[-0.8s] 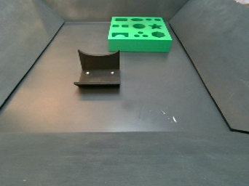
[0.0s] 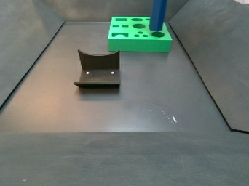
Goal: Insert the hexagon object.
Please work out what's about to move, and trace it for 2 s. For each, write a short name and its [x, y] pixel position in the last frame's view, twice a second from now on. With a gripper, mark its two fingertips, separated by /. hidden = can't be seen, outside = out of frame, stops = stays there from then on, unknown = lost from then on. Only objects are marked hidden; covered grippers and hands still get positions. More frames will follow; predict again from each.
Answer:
blue hexagonal peg: [159, 11] [163, 14] [162, 15] [162, 16] [162, 17]
robot gripper: outside outside [156, 1]/[173, 2] [157, 4]/[173, 5] [156, 7]/[172, 9]

